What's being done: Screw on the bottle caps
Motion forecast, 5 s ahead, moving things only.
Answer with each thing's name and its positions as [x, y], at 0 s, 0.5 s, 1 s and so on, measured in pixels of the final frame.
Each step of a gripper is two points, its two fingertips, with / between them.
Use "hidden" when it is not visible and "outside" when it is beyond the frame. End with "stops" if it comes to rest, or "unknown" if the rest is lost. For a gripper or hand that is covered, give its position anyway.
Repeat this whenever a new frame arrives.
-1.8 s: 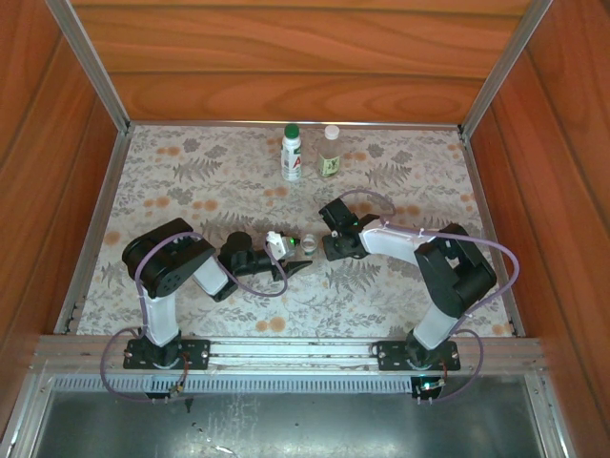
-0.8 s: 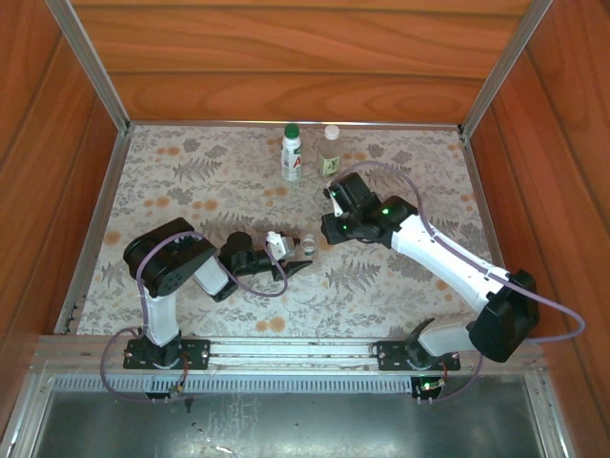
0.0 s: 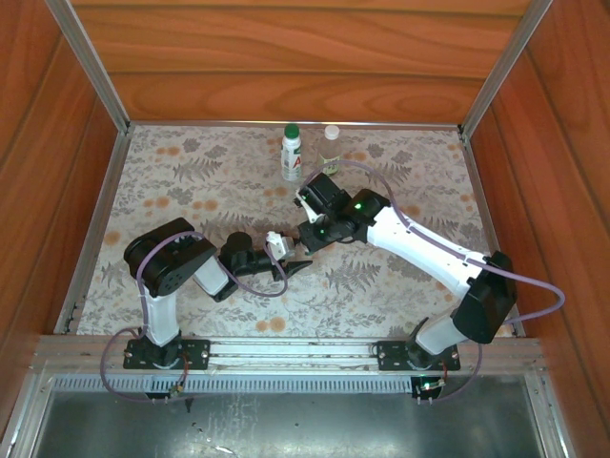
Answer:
robot's right gripper: [303, 240]/[316, 234] [303, 244]/[316, 237] [303, 246]/[315, 238] [300, 241]/[322, 229] [312, 232]/[323, 229] [309, 232]/[313, 230] [314, 244]/[317, 243] [311, 236]/[316, 235] [310, 252]/[319, 247] [314, 265]/[320, 236] [307, 265]/[305, 240]

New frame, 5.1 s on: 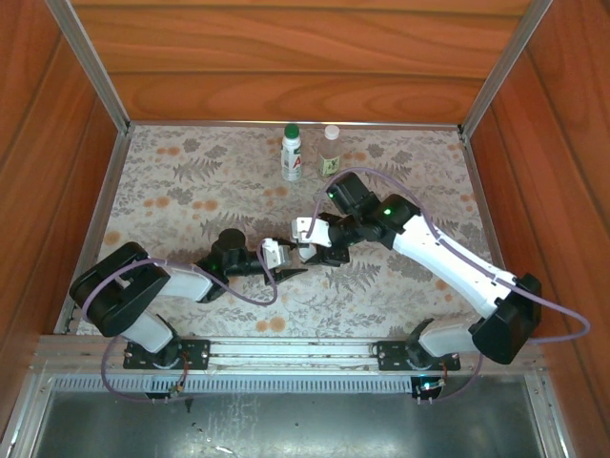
small clear plastic bottle: [305, 261] [303, 255] [301, 247] [301, 241] [301, 243] [302, 249] [302, 250] [305, 242] [301, 218] [292, 206] [287, 205]
white bottle cap: [307, 250] [306, 242] [306, 236] hidden hidden [303, 236] [303, 236] [305, 228] [301, 204] [293, 191] [288, 190]
robot's left gripper: [305, 249]/[307, 269] [304, 250]/[307, 270] [301, 234]/[308, 253] [300, 228]/[307, 246] [301, 227]/[308, 245] [304, 238]/[305, 258] [306, 244]/[306, 264] [301, 231]/[304, 265] [265, 232]/[283, 261] [250, 234]/[272, 260] [249, 236]/[272, 261]
robot's right gripper: [306, 264]/[304, 241] [305, 260]/[303, 245] [303, 239]/[309, 226] [304, 230]/[315, 223] [304, 232]/[320, 223] [302, 251]/[317, 225] [296, 249]/[303, 234] [297, 243]/[304, 230] [296, 209]/[306, 199] [283, 195]/[292, 186] [278, 200]/[293, 186]

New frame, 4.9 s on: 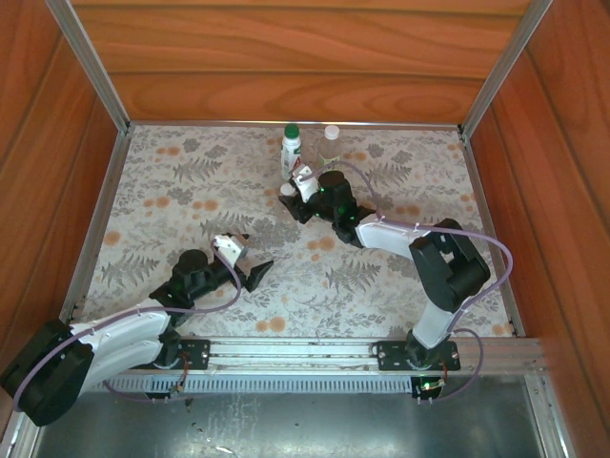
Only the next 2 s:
robot's left gripper: [250, 236]/[272, 262] [245, 230]/[270, 254] [188, 200]/[223, 211] [159, 202]/[192, 203] [158, 202]/[191, 201]
robot's right gripper: [279, 198]/[291, 187] [298, 184]/[326, 163] [368, 200]/[401, 193] [382, 206]/[413, 204] [384, 203]/[414, 202]

